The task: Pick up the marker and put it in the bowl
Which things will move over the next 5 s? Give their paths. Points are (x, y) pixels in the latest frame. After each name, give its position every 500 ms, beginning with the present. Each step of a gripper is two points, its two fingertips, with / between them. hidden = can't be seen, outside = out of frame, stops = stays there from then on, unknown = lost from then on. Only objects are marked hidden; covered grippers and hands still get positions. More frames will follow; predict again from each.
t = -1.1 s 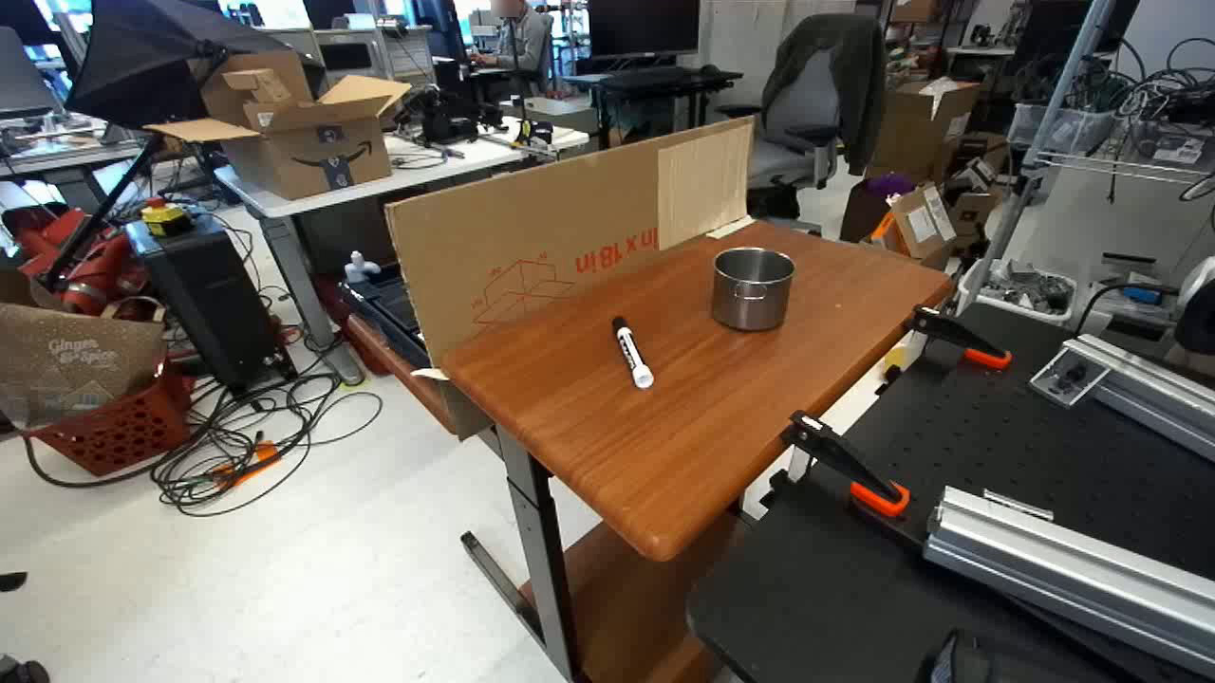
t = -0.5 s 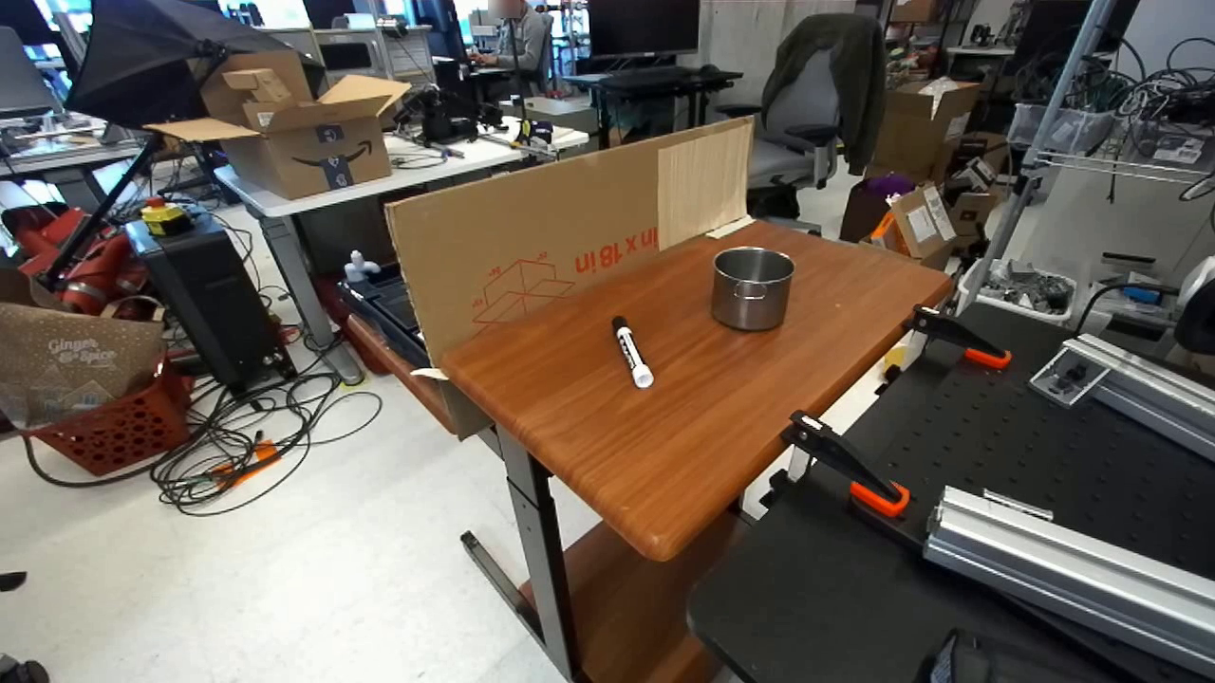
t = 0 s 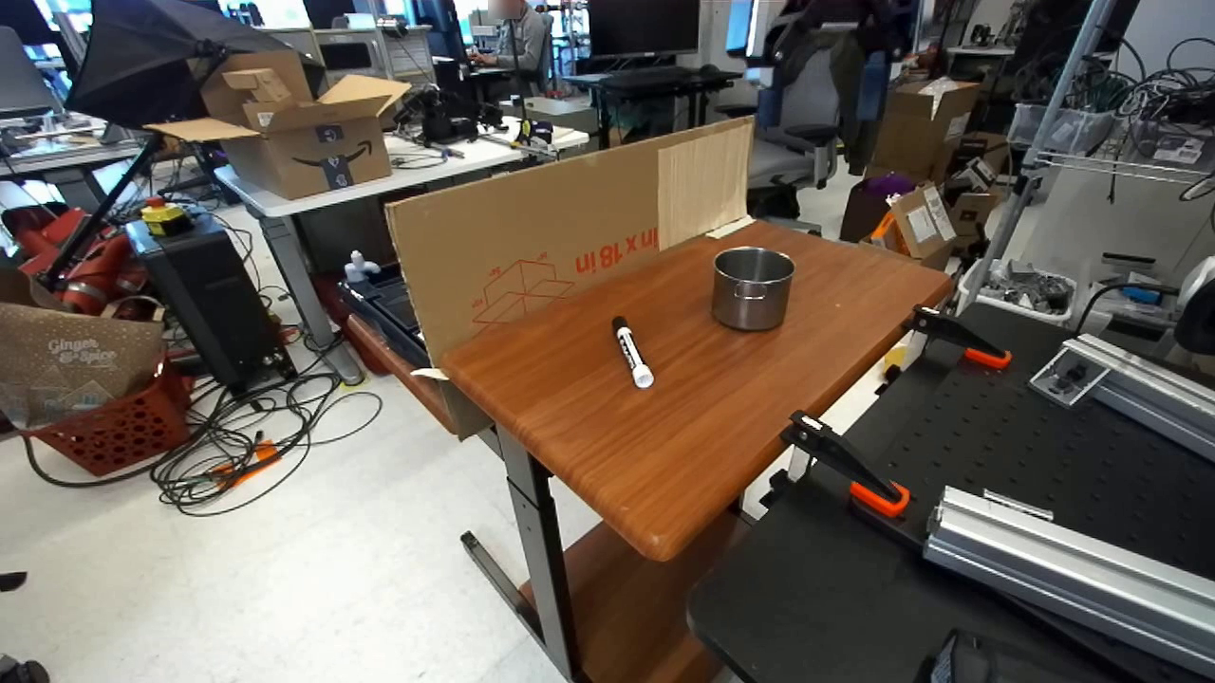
white marker with black cap: (632, 353) (632, 353) (632, 353) (632, 353) (632, 353) (632, 353) (626, 349) (613, 311) (640, 223) (701, 180) (734, 193)
gripper: (871, 114)/(779, 123) (782, 214)/(687, 220) (729, 254)/(641, 259) (688, 293)/(606, 299) (669, 320)/(591, 327) (653, 342)/(596, 348) (635, 340)/(616, 342) (619, 310)/(600, 311) (652, 201)/(631, 202) (711, 154)/(691, 157) (737, 166)/(718, 169)

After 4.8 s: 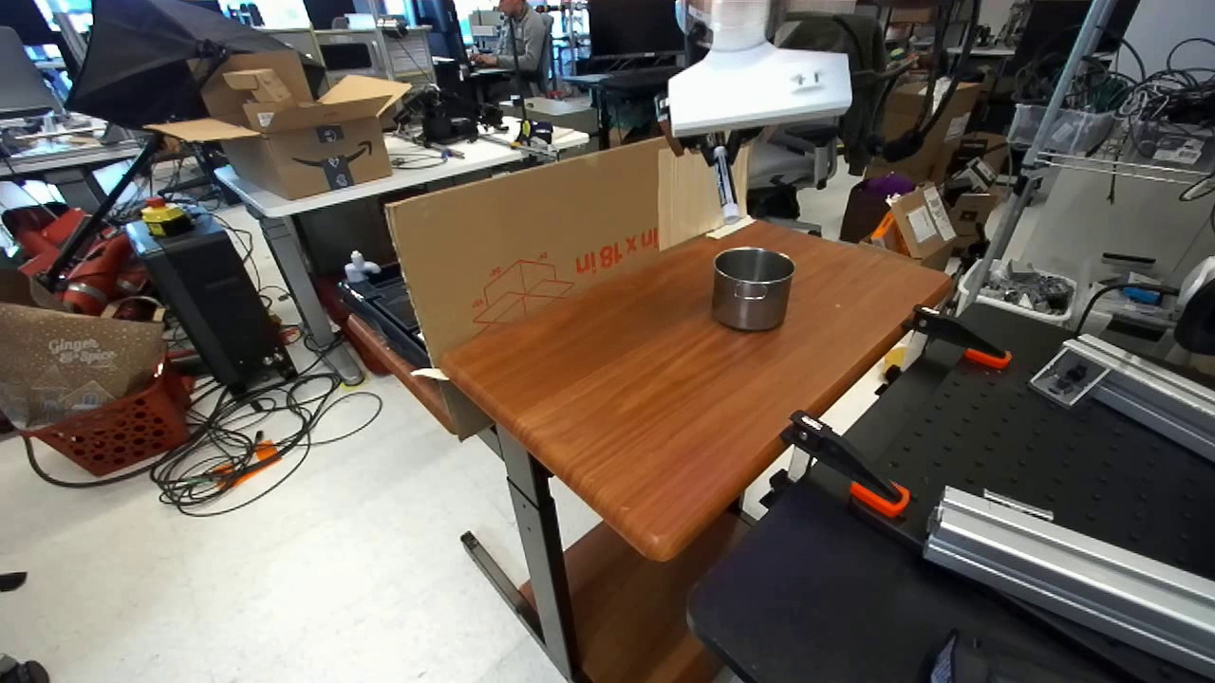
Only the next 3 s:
white marker with black cap: (725, 182) (745, 207) (755, 230) (758, 257) (752, 264) (746, 269) (743, 269)
gripper: (727, 157)/(708, 160) (746, 178)/(727, 181) (756, 202)/(737, 206) (755, 232)/(738, 236) (762, 235)/(724, 244) (774, 223)/(704, 240) (758, 200)/(685, 215)

